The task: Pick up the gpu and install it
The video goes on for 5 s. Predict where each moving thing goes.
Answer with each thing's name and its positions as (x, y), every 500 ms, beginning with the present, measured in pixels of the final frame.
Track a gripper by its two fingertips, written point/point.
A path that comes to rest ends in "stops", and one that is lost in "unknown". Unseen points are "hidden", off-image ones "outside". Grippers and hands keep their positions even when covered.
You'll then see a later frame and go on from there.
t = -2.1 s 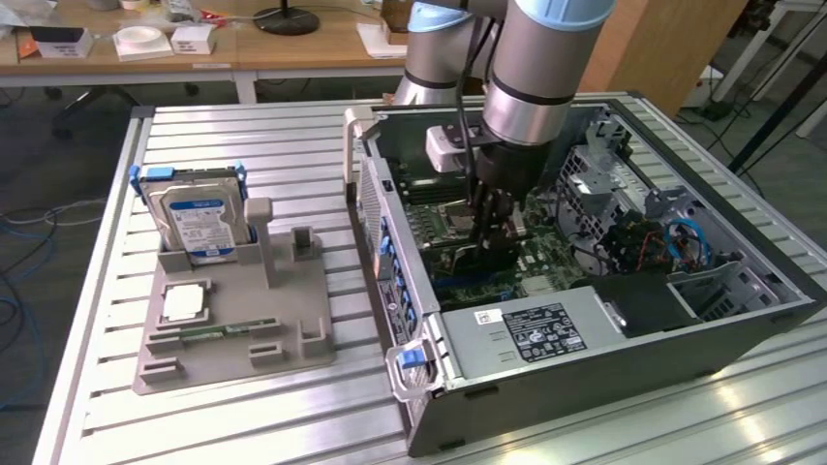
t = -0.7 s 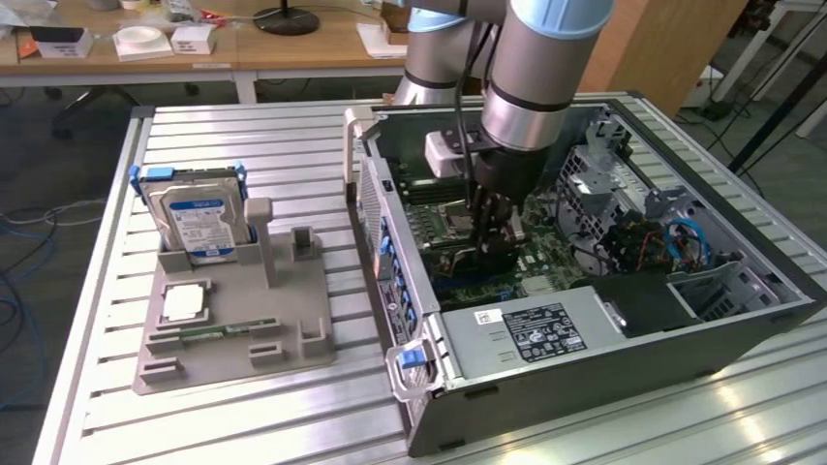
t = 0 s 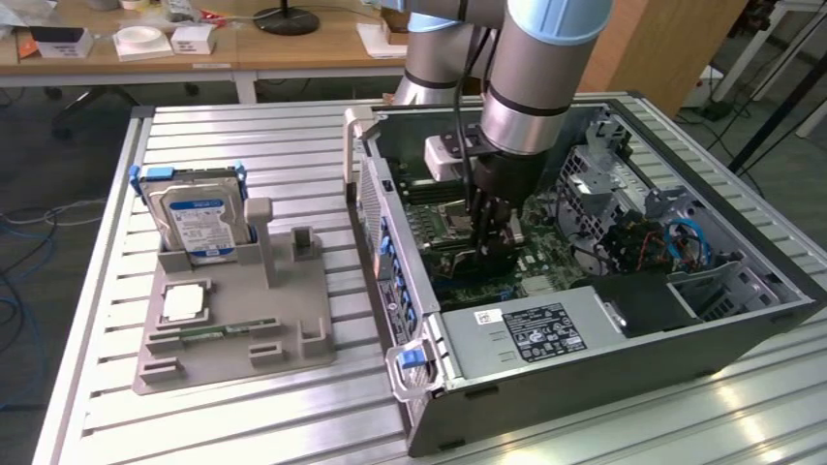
gripper: (475, 250)/(480, 259) (475, 250)/(480, 260) (476, 245)/(482, 258) (478, 236)/(485, 250) (480, 233)/(486, 245) (483, 239)/(483, 239) (483, 239)/(483, 239) (483, 239)/(483, 239) (483, 239)/(483, 239) (478, 241)/(478, 241) (472, 246)/(473, 247)

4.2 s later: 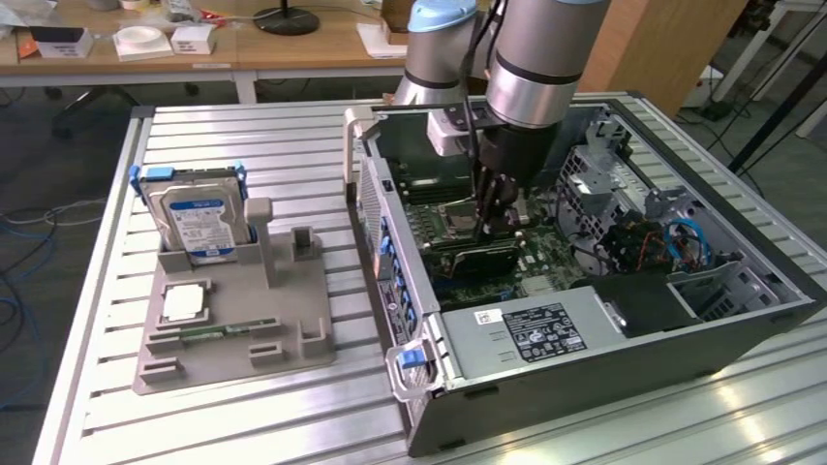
gripper: (482, 239)/(482, 239) (476, 243)/(477, 243) (470, 248)/(470, 249) (467, 252)/(467, 252) (467, 252)/(467, 252) (467, 253)/(467, 253) (466, 254)/(466, 254) (466, 253)/(466, 253) (469, 245)/(469, 246) (465, 238)/(465, 238) (448, 237)/(448, 238)

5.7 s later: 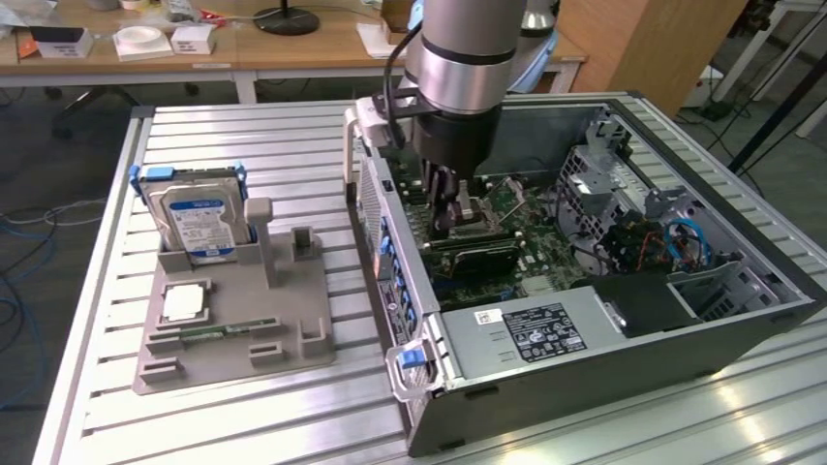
gripper: (437, 236)/(437, 236) (436, 236)/(436, 237) (428, 238)/(428, 238) (426, 236)/(426, 237) (421, 236)/(421, 236) stops

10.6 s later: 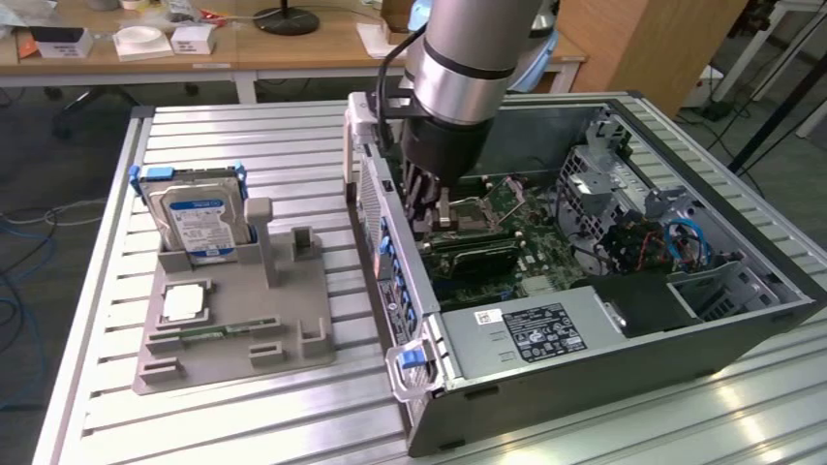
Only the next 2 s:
gripper: (412, 238)/(412, 239) (423, 236)/(423, 237) (439, 234)/(439, 234) (455, 231)/(455, 232) (455, 231)/(455, 231)

